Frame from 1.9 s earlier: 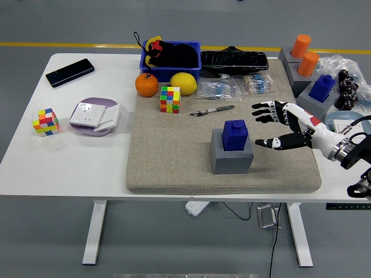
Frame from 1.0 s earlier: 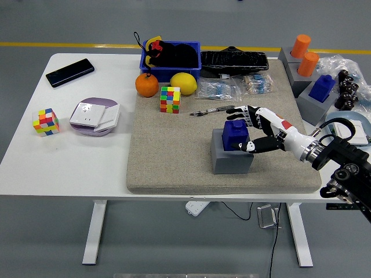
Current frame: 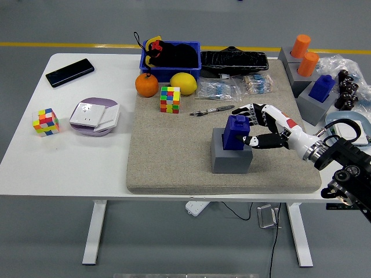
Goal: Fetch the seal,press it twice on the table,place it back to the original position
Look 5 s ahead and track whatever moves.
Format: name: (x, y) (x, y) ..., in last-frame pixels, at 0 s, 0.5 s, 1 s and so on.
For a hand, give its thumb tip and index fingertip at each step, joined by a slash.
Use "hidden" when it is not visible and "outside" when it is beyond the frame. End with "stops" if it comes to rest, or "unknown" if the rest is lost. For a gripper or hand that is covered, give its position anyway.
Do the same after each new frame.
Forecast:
dark blue block seal: (237, 133) (236, 129) (257, 116) (272, 118) (276, 137) (275, 146) (274, 147) (265, 119) (248, 121) (234, 130) (232, 134)
white and black robot hand: (236, 137)/(232, 113) (236, 134)/(232, 111) (257, 122)/(254, 99) (272, 124)/(270, 101) (274, 142)/(273, 121) (273, 150)/(272, 130) (272, 151)/(271, 130) (265, 126)/(263, 103) (248, 128)/(245, 104) (235, 136)/(231, 113) (232, 139)/(228, 117)

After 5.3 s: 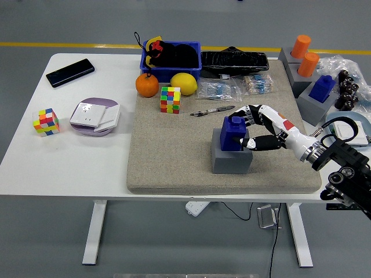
white and black robot hand: (233, 139)/(229, 117) (235, 140)/(231, 118) (236, 137)/(231, 115) (238, 138)/(233, 117) (236, 141)/(231, 120) (233, 145)/(227, 124) (230, 151)/(223, 119) (233, 145)/(227, 106) (262, 119)/(263, 86) (320, 97)/(326, 74) (353, 93)/(360, 74)

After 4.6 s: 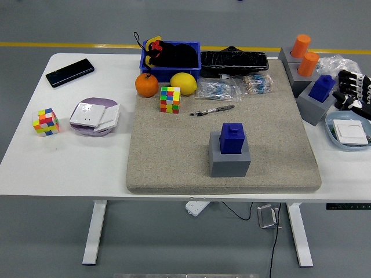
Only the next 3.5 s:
white and black robot hand: (333, 94)/(339, 73) (358, 93)/(366, 74) outside outside outside outside outside outside

